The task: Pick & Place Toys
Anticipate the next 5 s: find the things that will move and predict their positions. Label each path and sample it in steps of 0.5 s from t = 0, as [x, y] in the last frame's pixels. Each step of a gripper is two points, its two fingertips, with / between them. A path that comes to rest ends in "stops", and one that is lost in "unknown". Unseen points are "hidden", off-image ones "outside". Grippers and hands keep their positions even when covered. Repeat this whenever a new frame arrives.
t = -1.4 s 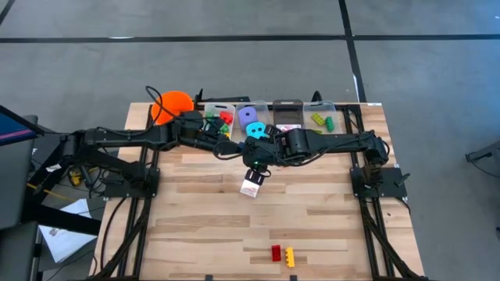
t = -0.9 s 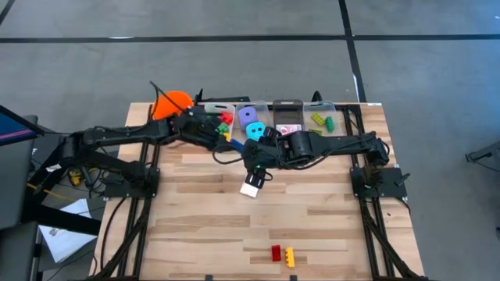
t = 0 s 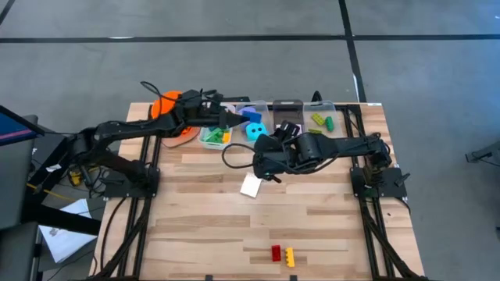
blue toy brick: [252, 116] [253, 124] [255, 131] [256, 136] [259, 141] [261, 144] hidden hidden hidden hidden hidden
robot's left gripper: [249, 119]/[249, 120] [254, 132]/[254, 132] [255, 136]/[254, 136] [256, 140]/[255, 140] [257, 146]/[257, 146] [257, 146]/[257, 146] [257, 145]/[257, 145] [258, 146]/[257, 146] [254, 131]/[253, 131] [249, 134]/[248, 133] [249, 137]/[248, 136]
robot's right gripper: [262, 149]/[270, 136] [270, 152]/[278, 138] [264, 159]/[271, 146] [264, 157]/[270, 143] [264, 150]/[271, 137] [264, 150]/[270, 137] [260, 155]/[265, 142] [262, 154]/[264, 147] [275, 152]/[278, 145] [303, 115]/[308, 109] [328, 122]/[334, 120]

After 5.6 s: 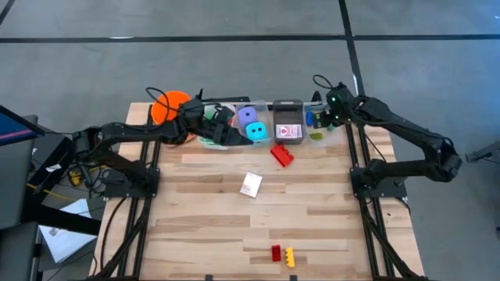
robot's left gripper: [253, 143]/[251, 143] [257, 154]/[254, 161] [255, 159]/[253, 170] [255, 154]/[254, 167] [254, 155]/[254, 167] [254, 157]/[253, 168] stops
robot's right gripper: [319, 120]/[326, 119] [301, 145]/[308, 140] [290, 171]/[297, 166] [282, 182]/[292, 176] [280, 172]/[295, 163] [282, 160]/[297, 151] [279, 157]/[293, 148] [281, 164]/[295, 156] [282, 166]/[294, 159] [284, 167]/[290, 162] [268, 159]/[270, 154]

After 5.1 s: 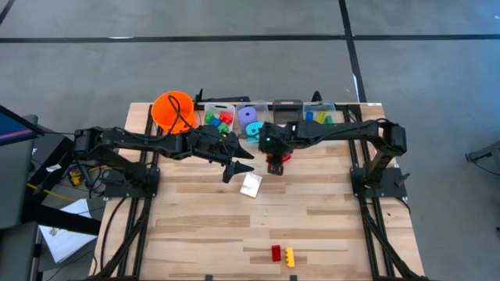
large red toy block: [279, 157] [280, 159] [280, 158] [280, 157] [280, 157] [280, 159] [279, 165] [280, 157] [291, 121] [303, 126] [316, 131]
robot's right gripper: [267, 161]/[268, 154] [276, 169]/[274, 154] [279, 167]/[276, 152] [281, 161]/[279, 146] [279, 158]/[279, 142] [281, 166]/[281, 151] [280, 171]/[282, 160] [275, 166]/[278, 155] [288, 125]/[297, 115] [320, 105]/[332, 99] [323, 119]/[338, 112]

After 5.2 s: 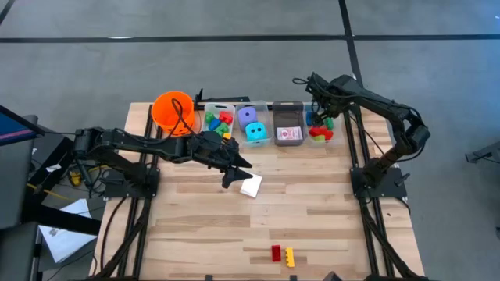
large red toy block: [321, 133] [321, 132] [322, 132] [322, 132] [322, 132] [322, 132] [323, 132] [323, 132] [321, 125] [315, 113] [290, 108]
robot's left gripper: [252, 168]/[252, 177] [252, 168]/[252, 177] [252, 168]/[252, 177] [251, 168]/[253, 177] [254, 161]/[256, 168] [254, 160]/[257, 166] [254, 160]/[257, 166] [254, 161]/[257, 166] [254, 161]/[257, 166] [255, 155]/[258, 160] [239, 127]/[240, 129]
robot's right gripper: [321, 122]/[338, 113] [303, 135]/[316, 121] [313, 131]/[324, 118] [322, 138]/[330, 124] [315, 134]/[323, 119] [315, 139]/[321, 125] [315, 136]/[321, 125] [314, 139]/[319, 129] [312, 129]/[318, 121] [305, 114]/[313, 106] [279, 110]/[287, 99]

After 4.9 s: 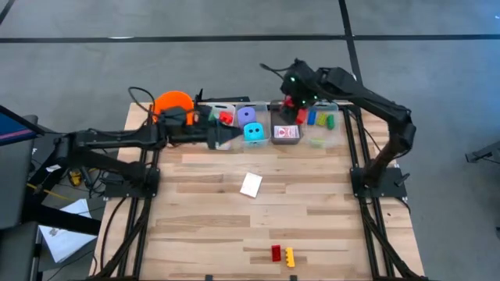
large red toy block: [295, 109] [271, 101] [258, 108] [245, 116] [232, 124] [231, 126] [232, 127] [232, 125] [232, 123] [236, 122] [237, 122]
robot's left gripper: [243, 131]/[244, 134] [234, 123]/[235, 133] [233, 111]/[233, 126] [235, 121]/[232, 136] [236, 132]/[229, 145] [238, 130]/[232, 145] [243, 126]/[236, 142] [246, 128]/[240, 141] [246, 128]/[241, 138] [244, 126]/[240, 136] [241, 125]/[236, 136]
robot's right gripper: [284, 112]/[292, 102] [263, 96]/[272, 86] [240, 121]/[248, 109] [227, 125]/[234, 114] [227, 122]/[235, 112] [226, 122]/[234, 112] [225, 124]/[232, 114] [224, 123]/[231, 113] [224, 124]/[231, 114] [232, 123]/[238, 112] [236, 131]/[242, 115]

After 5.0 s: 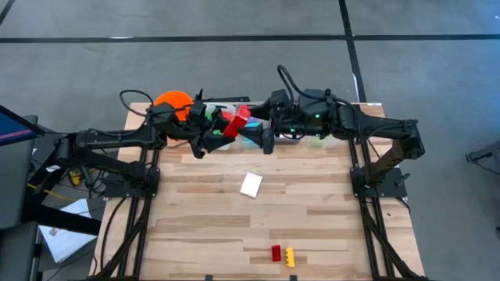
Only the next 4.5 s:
large red toy block: [237, 122] [227, 111] [216, 101] [222, 119] [223, 127] [219, 122] stops
robot's left gripper: [241, 125]/[236, 136] [235, 119]/[231, 129] [211, 107]/[217, 113] [214, 124]/[223, 128] [212, 125]/[224, 130] [237, 138]/[240, 145] [252, 165]/[246, 184] [270, 212]/[260, 229] [270, 177]/[266, 191] [233, 129]/[230, 143]
robot's right gripper: [236, 131]/[242, 115] [248, 130]/[254, 112] [254, 131]/[263, 114] [252, 140]/[263, 123] [258, 144]/[270, 128] [283, 149]/[295, 130] [287, 155]/[302, 140] [300, 175]/[318, 163] [306, 216]/[324, 203] [288, 256]/[308, 246]

